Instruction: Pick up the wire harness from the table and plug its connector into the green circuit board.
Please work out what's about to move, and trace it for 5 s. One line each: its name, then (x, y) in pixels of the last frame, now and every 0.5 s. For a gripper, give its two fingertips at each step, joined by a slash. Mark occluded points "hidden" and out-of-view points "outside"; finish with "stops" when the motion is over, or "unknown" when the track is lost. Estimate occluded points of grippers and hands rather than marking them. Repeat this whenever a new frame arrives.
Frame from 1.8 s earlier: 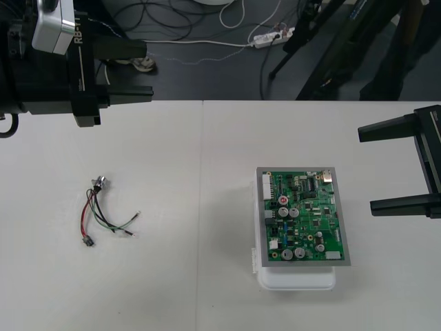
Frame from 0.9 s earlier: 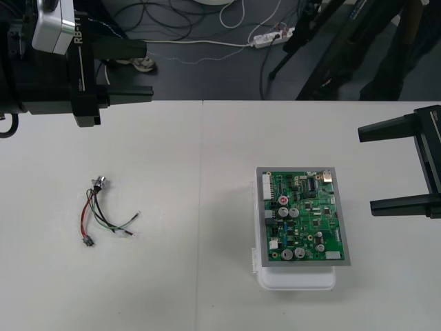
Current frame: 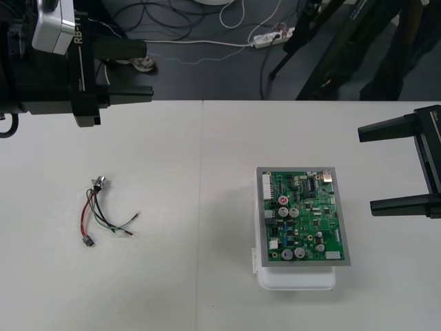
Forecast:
robot's left gripper: (150, 96)/(146, 59) (150, 96)/(146, 59) (154, 118)/(151, 83) (133, 132)/(132, 90) (92, 153)/(104, 110) (70, 174)/(102, 134) (50, 181)/(91, 158) (53, 174)/(93, 169) (70, 166)/(104, 171) (69, 168)/(103, 173) (65, 178)/(99, 176)
robot's right gripper: (368, 201)/(358, 137) (368, 201)/(358, 137) (364, 203)/(354, 140) (352, 203)/(345, 139) (356, 215)/(347, 147) (356, 237)/(348, 168) (353, 239)/(347, 168) (346, 235)/(341, 167) (343, 217)/(337, 150) (346, 214)/(337, 148) (346, 214)/(337, 148)

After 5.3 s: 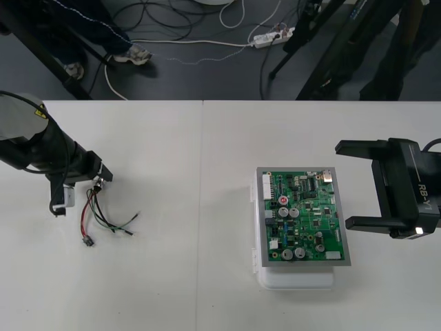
wire harness: (105, 212) (105, 212) (105, 212) (105, 212) (105, 212) (105, 213) (107, 210) (107, 198) (104, 181) (98, 163) (96, 146)
robot's left gripper: (71, 186)/(104, 182) (81, 185)/(113, 181) (80, 189)/(112, 187) (79, 188)/(111, 189) (82, 188)/(113, 189) (92, 188)/(103, 188) (90, 186)/(101, 186) (93, 174)/(105, 172) (84, 154)/(95, 150) (73, 138)/(84, 130) (73, 125)/(82, 112)

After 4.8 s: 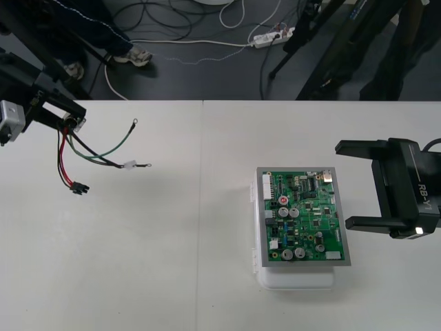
wire harness: (94, 152) (98, 138) (107, 146) (134, 162) (163, 128) (192, 105) (188, 83) (172, 80) (205, 119) (226, 163) (233, 175)
robot's left gripper: (70, 131)/(80, 120) (72, 125)/(80, 107) (77, 139)/(84, 119) (98, 170)/(107, 146) (122, 173)/(130, 145) (146, 171)/(151, 140) (155, 167)/(160, 140) (150, 170)/(159, 152) (173, 185)/(181, 178) (190, 220)/(199, 215) (196, 246)/(208, 242)

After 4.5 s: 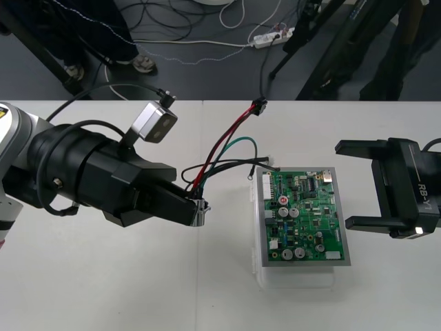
wire harness: (226, 163) (233, 175) (241, 188) (249, 199) (257, 206) (261, 211) stops
robot's left gripper: (190, 220)/(199, 215) (196, 246)/(208, 242) (197, 263)/(212, 259) (197, 264)/(213, 260) (207, 281)/(223, 277) stops
robot's right gripper: (346, 214)/(336, 148) (346, 214)/(336, 148) (351, 213)/(336, 148) (337, 182)/(311, 134) (326, 160)/(294, 117) (328, 166)/(280, 123) (348, 153)/(289, 109) (332, 159)/(270, 114) (340, 156)/(272, 111) (332, 148)/(280, 114) (304, 136)/(297, 131)

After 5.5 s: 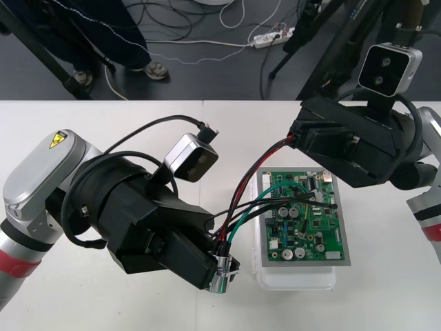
wire harness: (262, 209) (257, 197) (252, 192) (248, 208) (247, 220) (256, 210) (262, 200) (263, 200) (251, 197) (240, 194) (240, 194)
robot's left gripper: (205, 283)/(224, 279) (187, 290)/(238, 274) (182, 246)/(221, 221) (144, 206)/(178, 177) (109, 221)/(143, 179) (117, 225)/(147, 167) (160, 210)/(170, 147) (201, 204)/(202, 136) (222, 195)/(221, 134) (211, 214)/(220, 146) (210, 206)/(225, 142)
robot's right gripper: (304, 135)/(297, 131) (304, 135)/(297, 131) (306, 137)/(299, 133) (304, 187)/(298, 182) (296, 199)/(290, 194) (268, 191)/(265, 185) (291, 174)/(290, 167) (280, 173)/(280, 166) (265, 155)/(265, 148) (256, 165)/(257, 158) (254, 168)/(254, 161)

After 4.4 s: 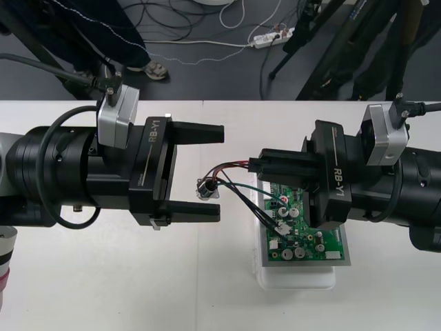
wire harness: (240, 194) (240, 194) (240, 195) (240, 195) (238, 196) (236, 197) (235, 197) (234, 197) (233, 198) (219, 194) (206, 191)
robot's left gripper: (215, 213)/(221, 144) (208, 209)/(224, 146) (215, 202)/(232, 136) (227, 203)/(240, 152) (231, 188)/(238, 164) (233, 181)/(237, 168) (235, 175)/(235, 174) (235, 175)/(235, 174) (233, 175)/(233, 174) (214, 174)/(214, 173) (193, 170)/(193, 169)
robot's right gripper: (258, 164)/(258, 157) (252, 167)/(253, 160) (255, 170)/(256, 163) (255, 170)/(256, 163) (254, 171)/(255, 163) (248, 171)/(249, 164) (249, 172)/(249, 165) (248, 175)/(249, 162) (254, 221)/(255, 146) (323, 233)/(318, 171) (356, 225)/(353, 170)

